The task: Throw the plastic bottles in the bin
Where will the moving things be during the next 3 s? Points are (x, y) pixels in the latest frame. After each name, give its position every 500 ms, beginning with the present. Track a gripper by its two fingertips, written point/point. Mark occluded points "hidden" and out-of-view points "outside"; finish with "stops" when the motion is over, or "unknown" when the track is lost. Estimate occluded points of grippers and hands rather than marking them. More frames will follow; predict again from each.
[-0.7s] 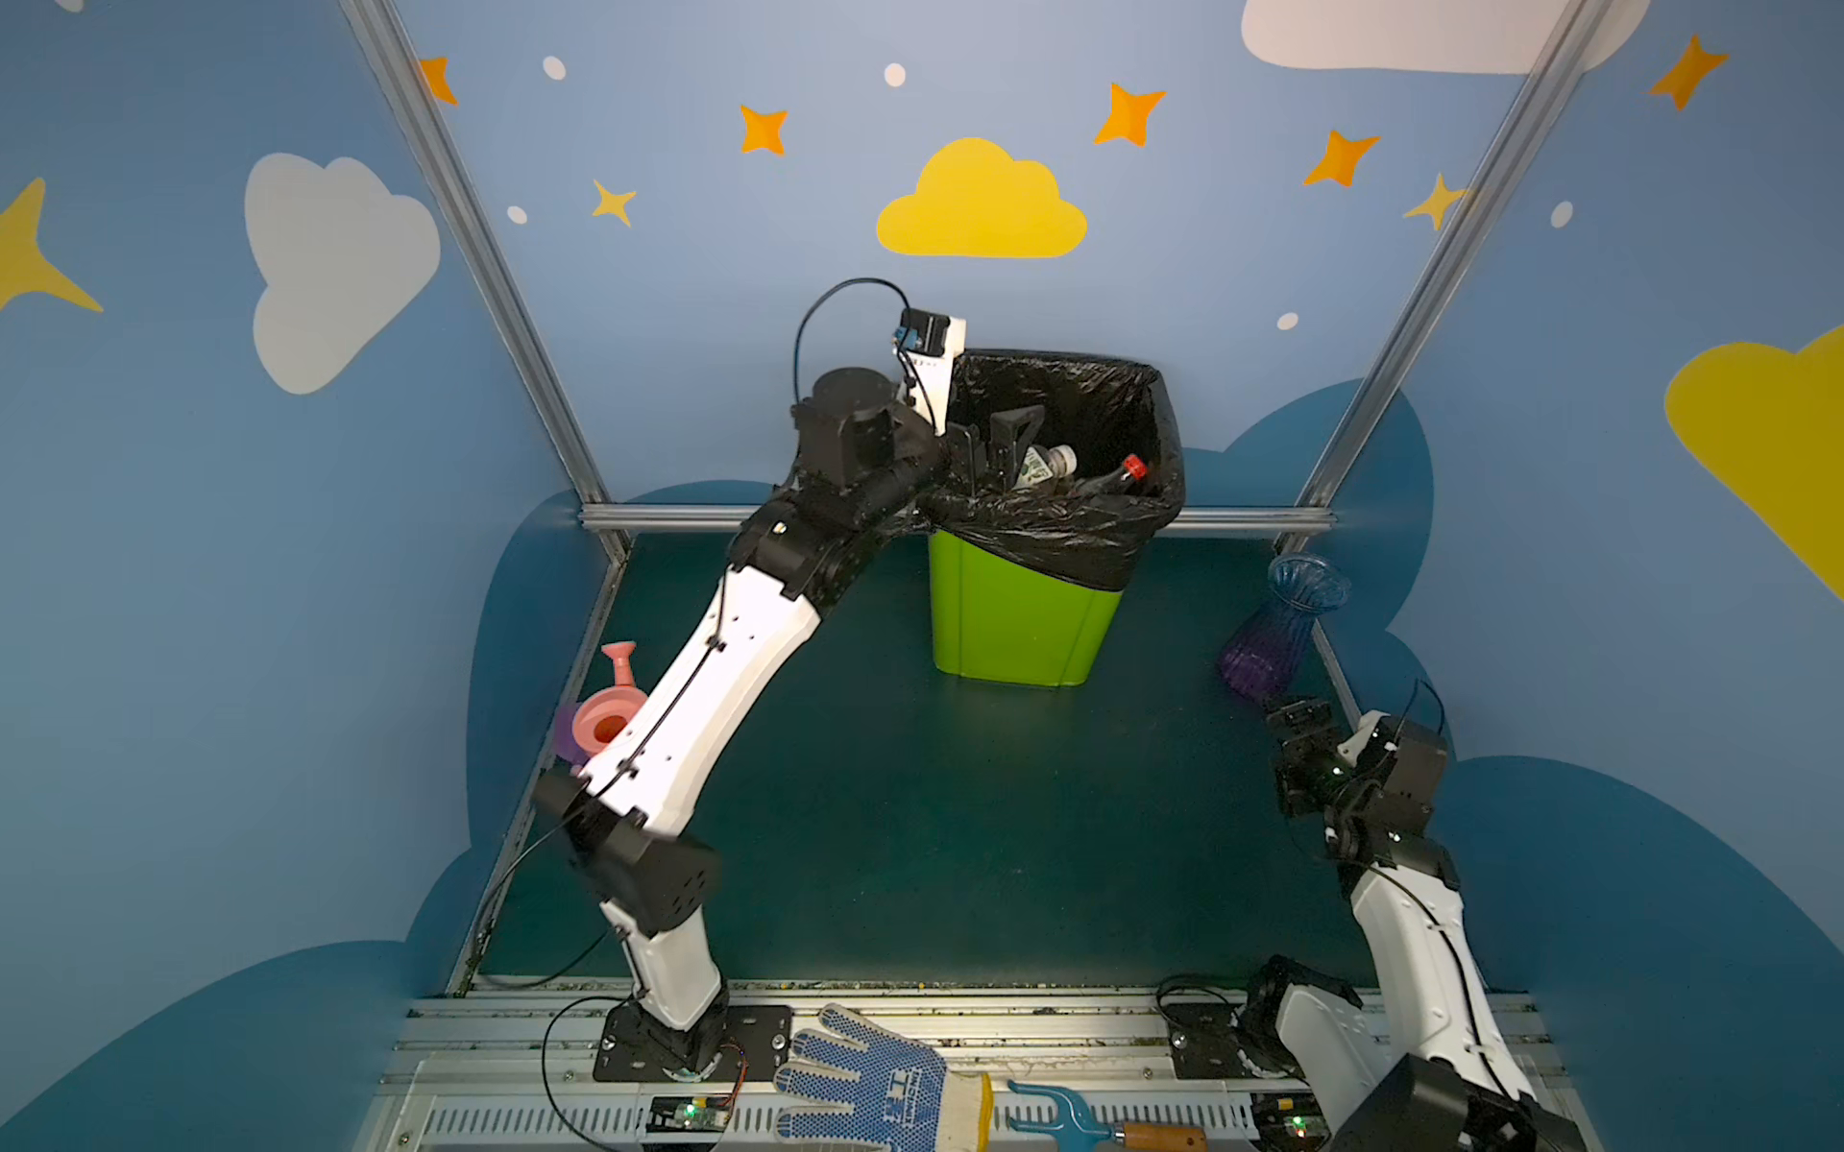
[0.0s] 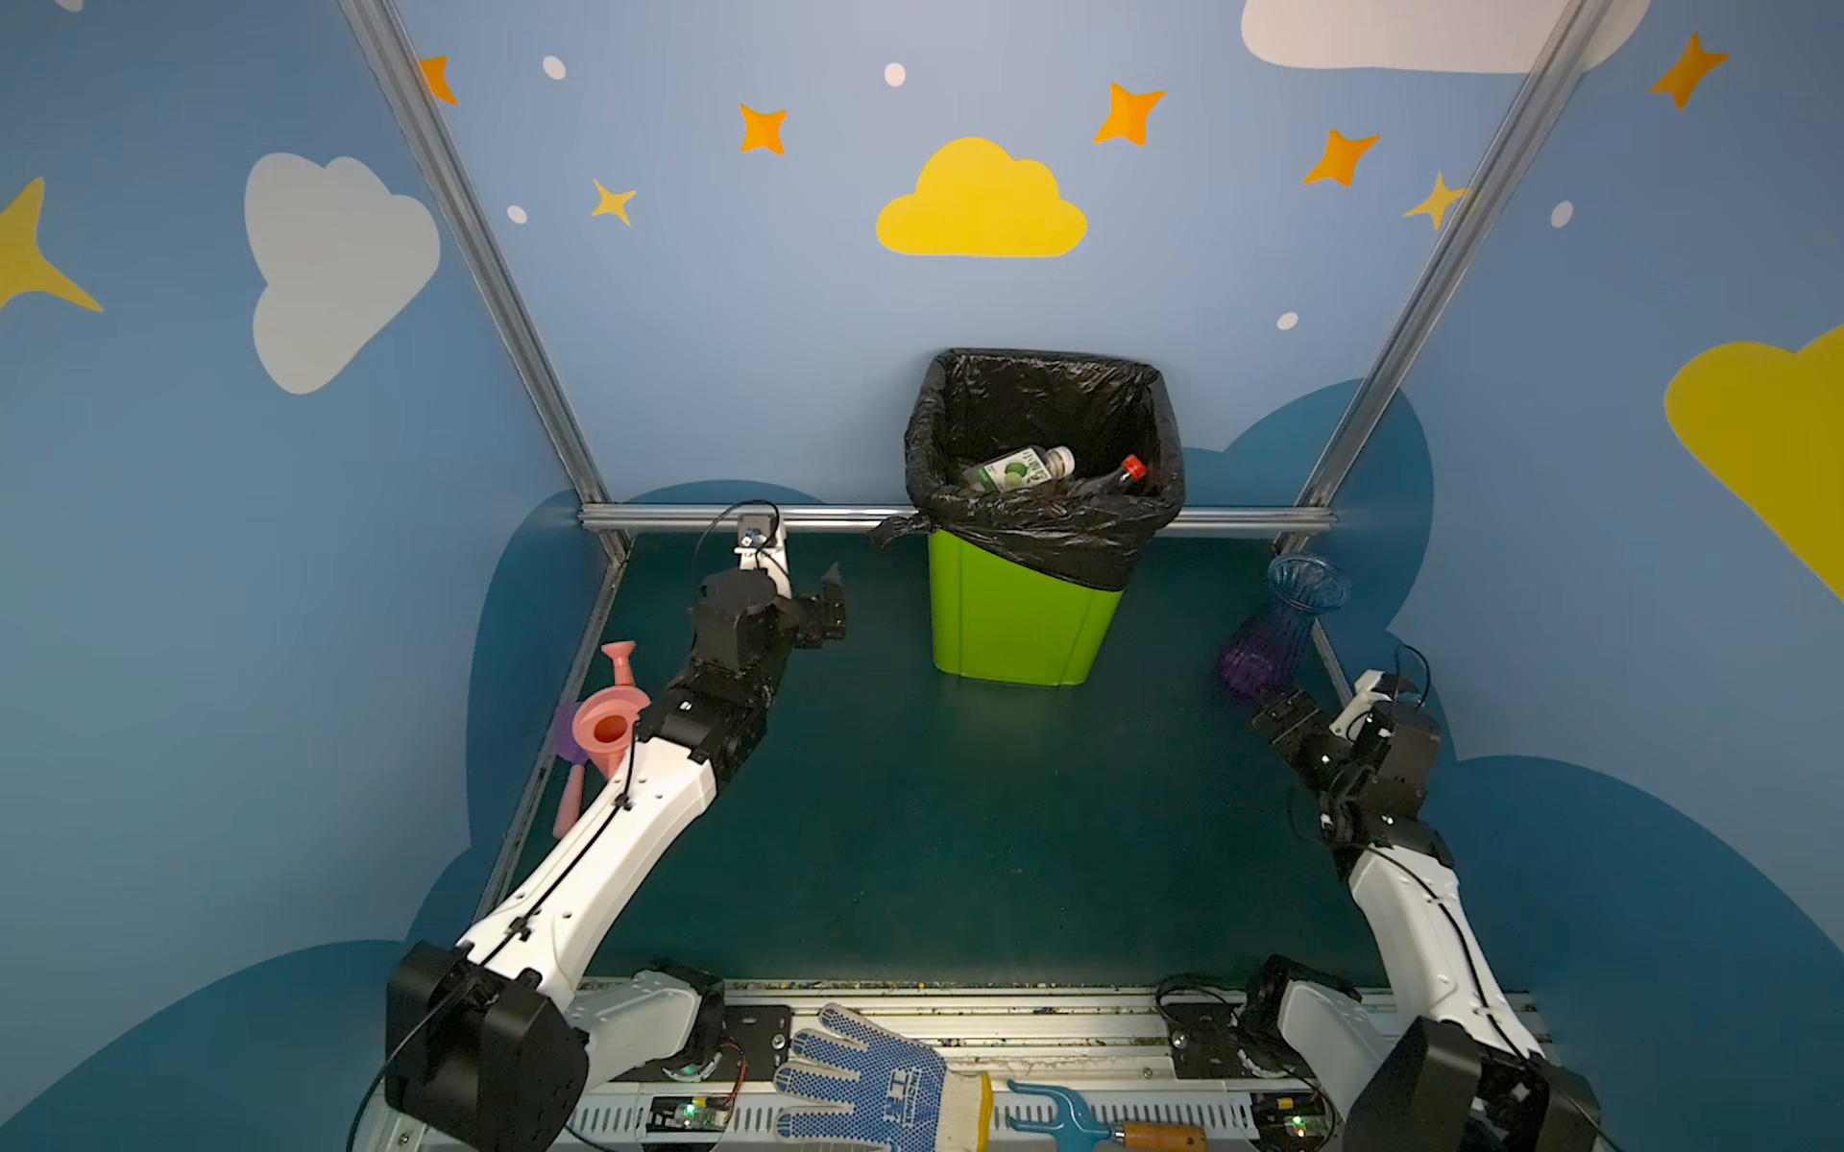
left gripper: (836, 567)/(838, 625) (746, 677)/(758, 714) (732, 688)/(732, 717) (732, 682)/(738, 714) (743, 673)/(757, 709) (753, 691)/(767, 729) (755, 691)/(769, 729)
right gripper: (1256, 720)/(1291, 688) (1170, 732)/(1176, 691) (1161, 726)/(1158, 683) stops

